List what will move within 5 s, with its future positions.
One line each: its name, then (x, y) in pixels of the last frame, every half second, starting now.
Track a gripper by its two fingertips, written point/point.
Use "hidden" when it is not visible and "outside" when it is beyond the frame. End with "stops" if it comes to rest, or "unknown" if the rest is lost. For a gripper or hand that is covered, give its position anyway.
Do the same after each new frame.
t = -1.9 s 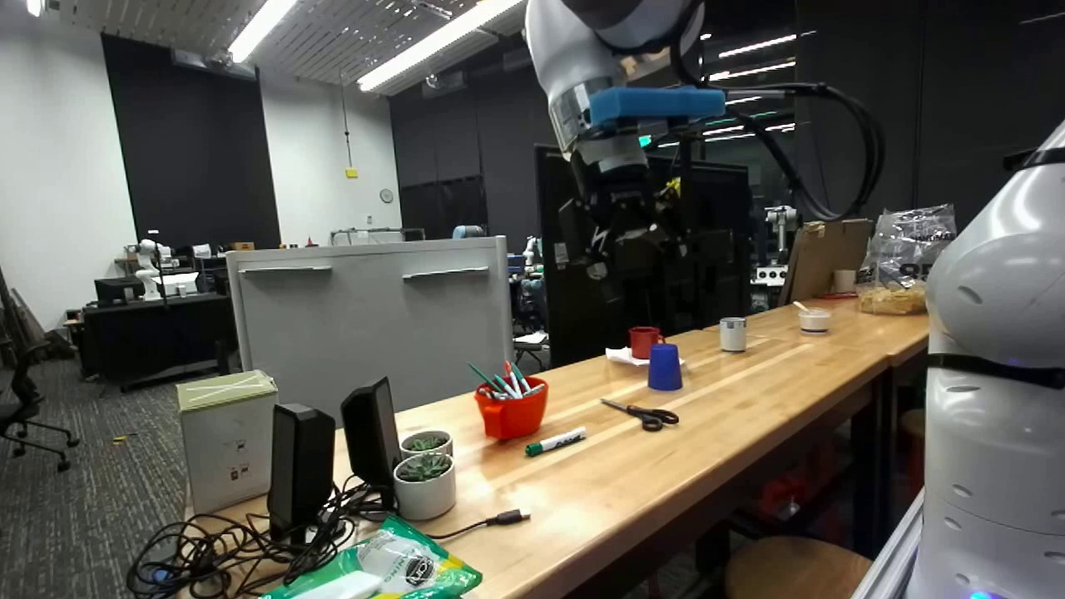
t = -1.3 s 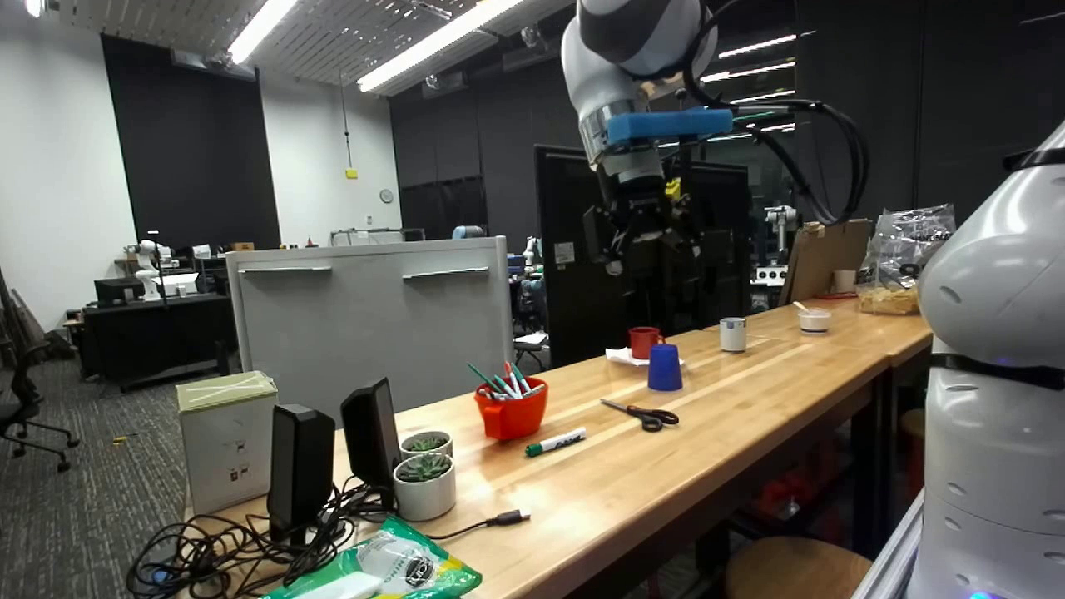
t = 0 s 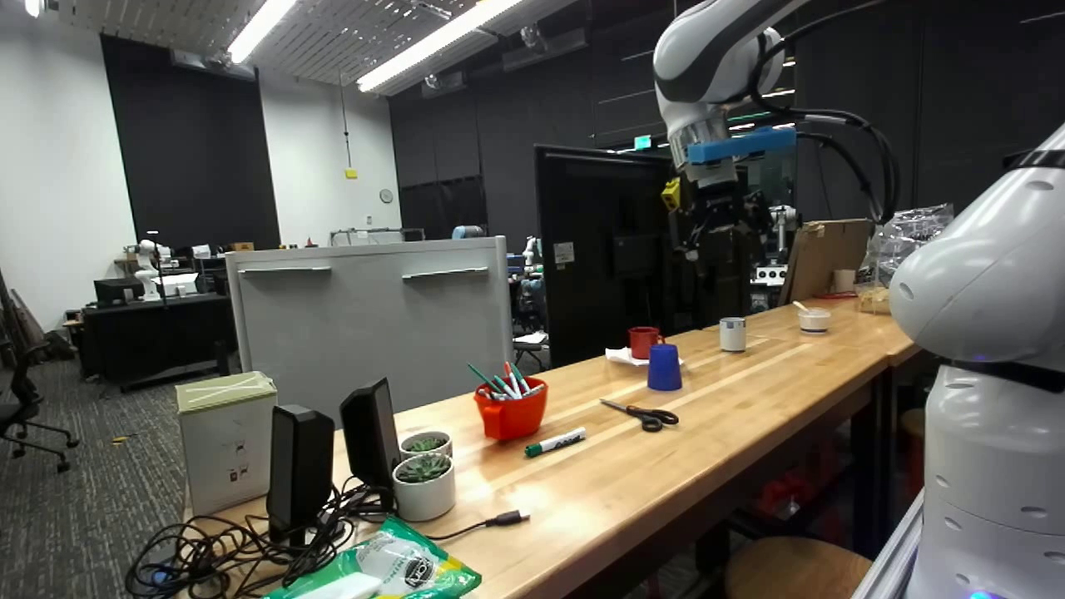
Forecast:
gripper: (756, 266)/(704, 278) (750, 277)/(705, 293) (752, 286)/(714, 302) (741, 290)/(706, 304) (741, 289)/(706, 303) (723, 293)/(690, 307) (700, 297)/(673, 307) (697, 296)/(671, 305) (687, 303)/(661, 312) (676, 328)/(650, 336) (680, 337)/(654, 345)

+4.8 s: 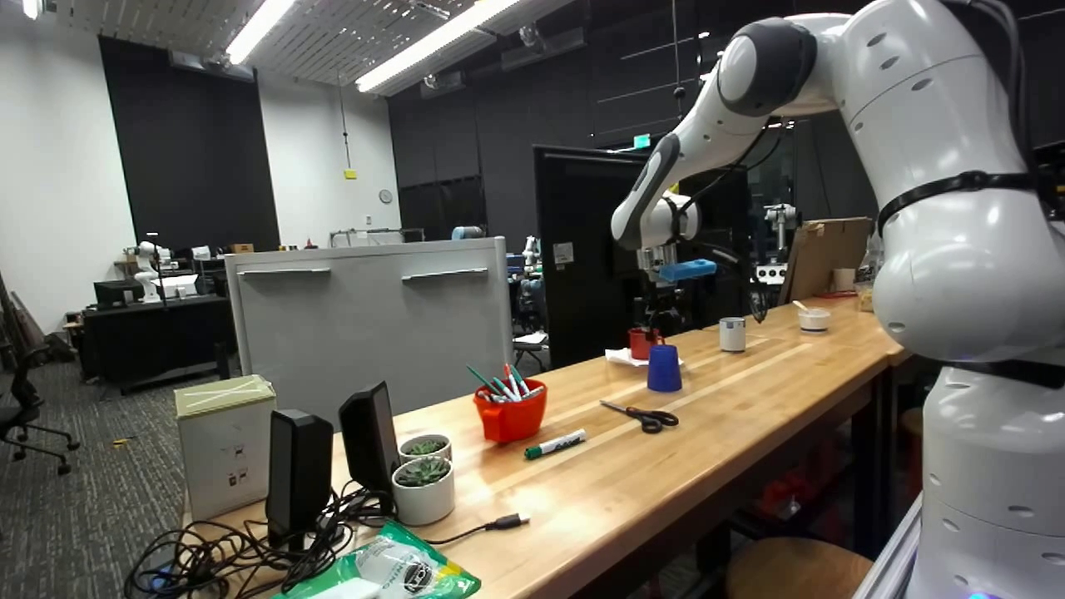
blue plastic cup: (664, 368) (664, 368) (664, 368) (660, 368) (656, 368) (656, 368) (656, 368) (655, 368) (653, 368) (646, 366) (631, 368)
gripper: (678, 335)/(652, 342) (682, 344)/(656, 352) (685, 354)/(659, 362) (680, 364)/(663, 370) (676, 371)/(669, 374) (682, 366)/(663, 375) (683, 360)/(658, 371) (679, 360)/(655, 371) (670, 363)/(650, 373) (661, 362)/(643, 371) (645, 363)/(627, 374)

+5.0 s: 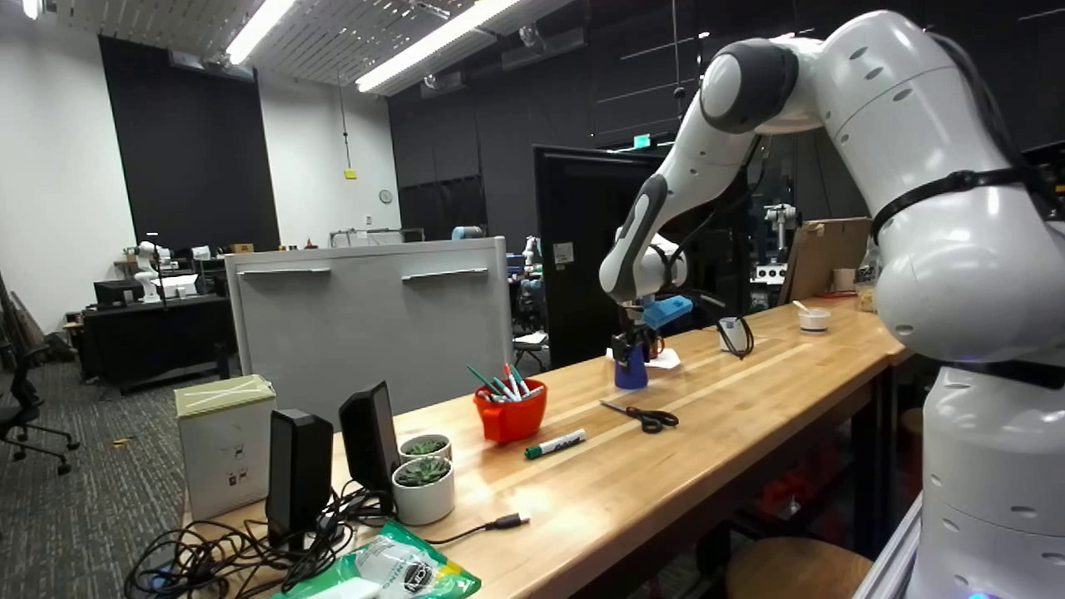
gripper: (645, 363)/(627, 374) (639, 369)/(620, 382) (641, 380)/(620, 393) (644, 380)/(618, 396) (645, 355)/(617, 368) (642, 343)/(613, 352) (655, 352)/(625, 360) (655, 363)/(625, 371) (649, 364)/(619, 372) stops

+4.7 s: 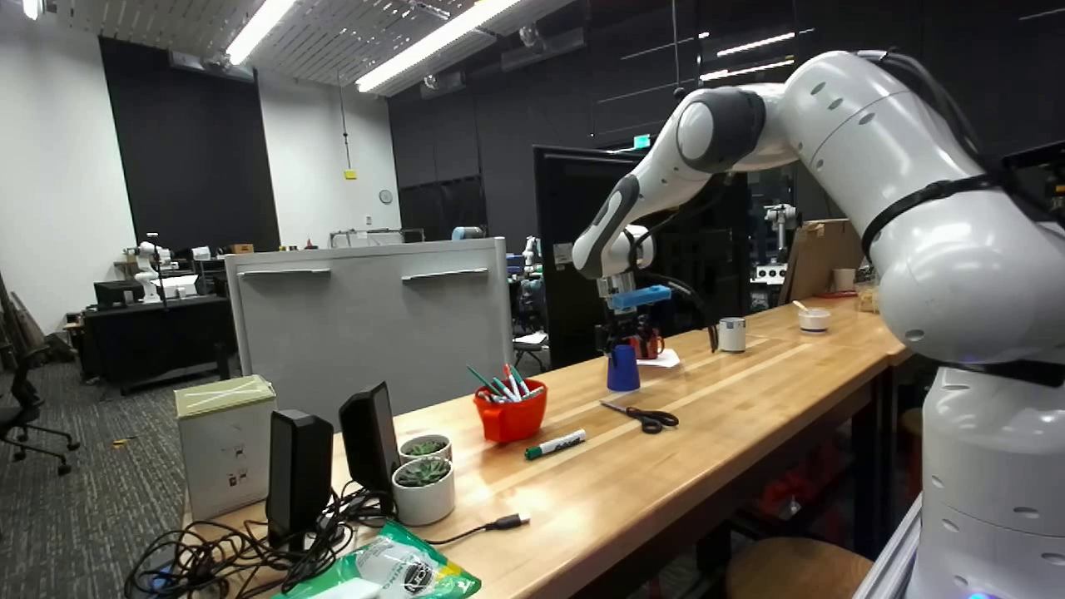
blue plastic cup: (622, 369) (621, 368) (621, 368) (617, 362) (610, 351) (609, 348) (615, 356) (613, 373) (610, 380) stops
gripper: (644, 359)/(615, 368) (638, 364)/(611, 373) (632, 365)/(610, 372) (628, 359)/(607, 367) (620, 345)/(601, 357) (615, 334)/(596, 348) (629, 353)/(608, 367) (622, 363)/(596, 379) (628, 380)/(599, 395) (628, 384)/(601, 399) (654, 359)/(629, 373)

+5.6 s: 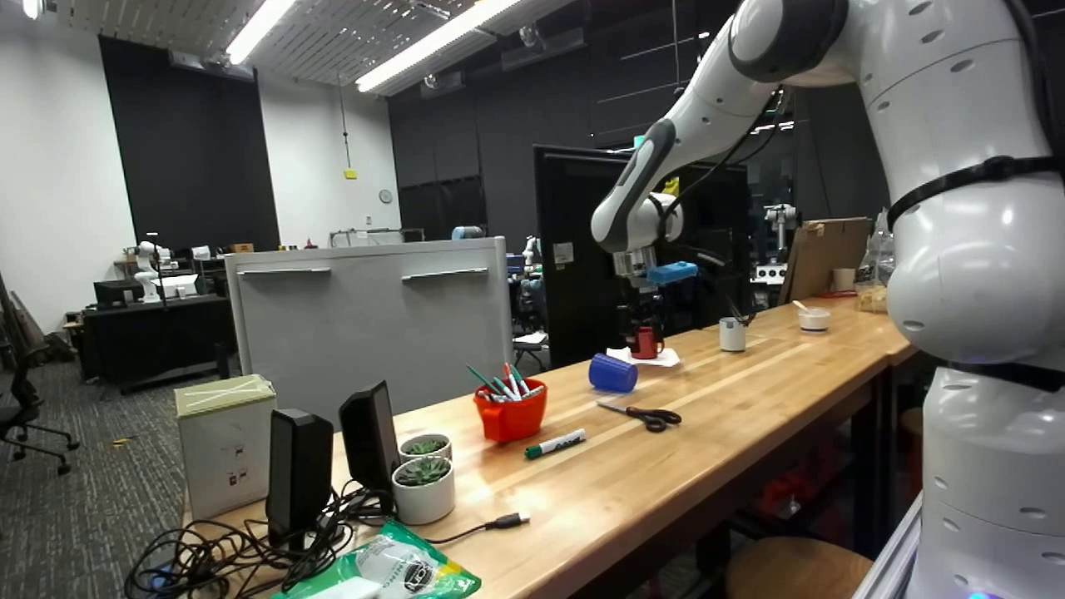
blue plastic cup: (612, 374) (615, 373) (609, 370) (607, 369) (607, 369) (607, 368) (607, 368) (605, 364) (603, 357) (609, 355) (616, 352)
gripper: (659, 344)/(638, 354) (626, 355)/(604, 365) (616, 357)/(590, 367) (614, 353)/(587, 363) (618, 347)/(590, 356) (623, 354)/(596, 364) (627, 367)/(603, 375) (623, 366)/(602, 374) (621, 359)/(600, 367) (627, 355)/(606, 363) (634, 354)/(614, 363)

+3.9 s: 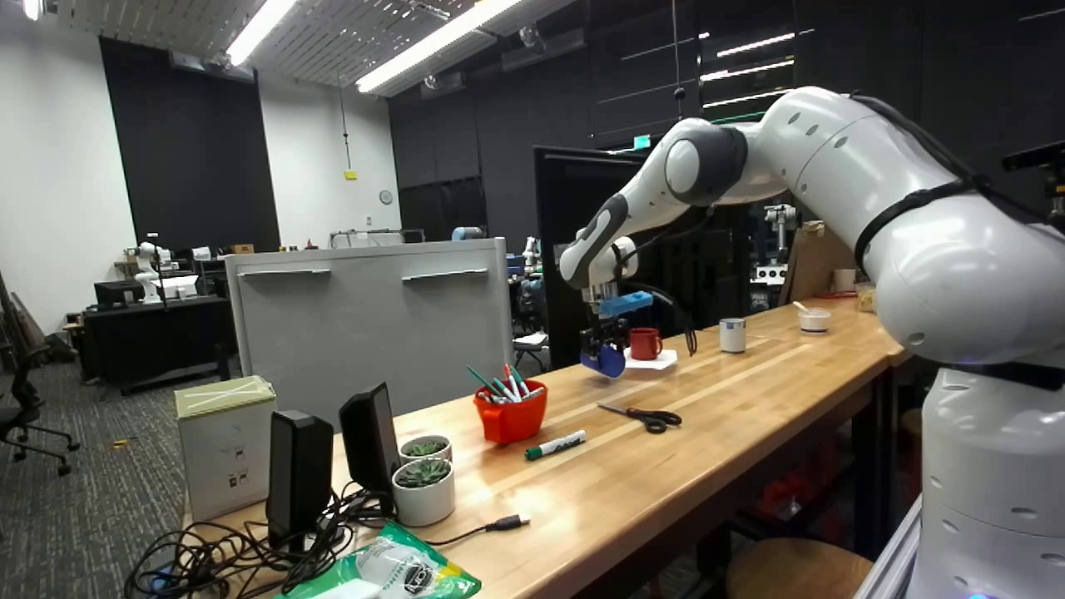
gripper: (620, 360)/(600, 368) (626, 356)/(605, 364) (633, 354)/(613, 363) (639, 357)/(618, 367) (634, 361)/(626, 365) (639, 362)/(625, 369) (640, 358)/(616, 370) (630, 359)/(606, 370) (617, 360)/(593, 371) (609, 371)/(585, 382) (603, 370)/(584, 380)

